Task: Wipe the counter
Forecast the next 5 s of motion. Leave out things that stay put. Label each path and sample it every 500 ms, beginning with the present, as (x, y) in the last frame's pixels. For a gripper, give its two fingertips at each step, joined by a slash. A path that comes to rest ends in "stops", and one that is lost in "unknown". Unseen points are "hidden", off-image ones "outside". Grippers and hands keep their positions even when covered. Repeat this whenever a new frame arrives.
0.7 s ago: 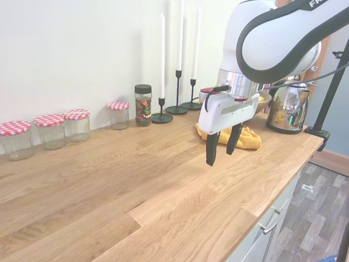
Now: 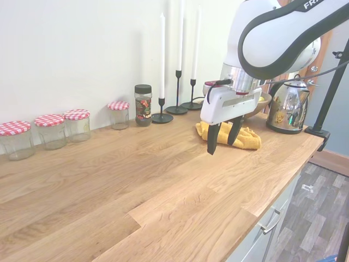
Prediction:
yellow cloth: (228, 135) (228, 135) (228, 135) (228, 135) (228, 135) (229, 135) (232, 134) (235, 132) (235, 132) (215, 138) (190, 146)
robot gripper: (211, 154)/(230, 145) (214, 133)/(232, 126) (216, 127)/(233, 121) (218, 130)/(235, 124) (219, 133)/(236, 128) (221, 133)/(237, 128) (225, 132)/(238, 128) (228, 131)/(237, 128) (230, 131)/(237, 128) (209, 137)/(217, 134) (183, 145)/(191, 141)

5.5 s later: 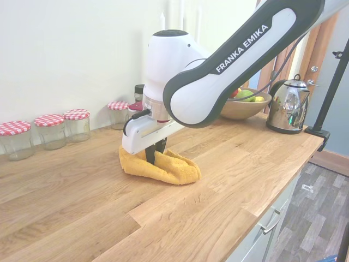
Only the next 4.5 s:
yellow cloth: (159, 166) (143, 185) (151, 178) (178, 156) (208, 140) (227, 134) (235, 132) stops
robot gripper: (151, 165)/(159, 160) (134, 184)/(142, 176) (142, 177)/(150, 170) (171, 156)/(178, 151) (202, 140)/(209, 136) (221, 133)/(228, 130) (229, 131)/(238, 128) (230, 130)/(243, 127) (231, 128)/(245, 125) (232, 125)/(248, 123)

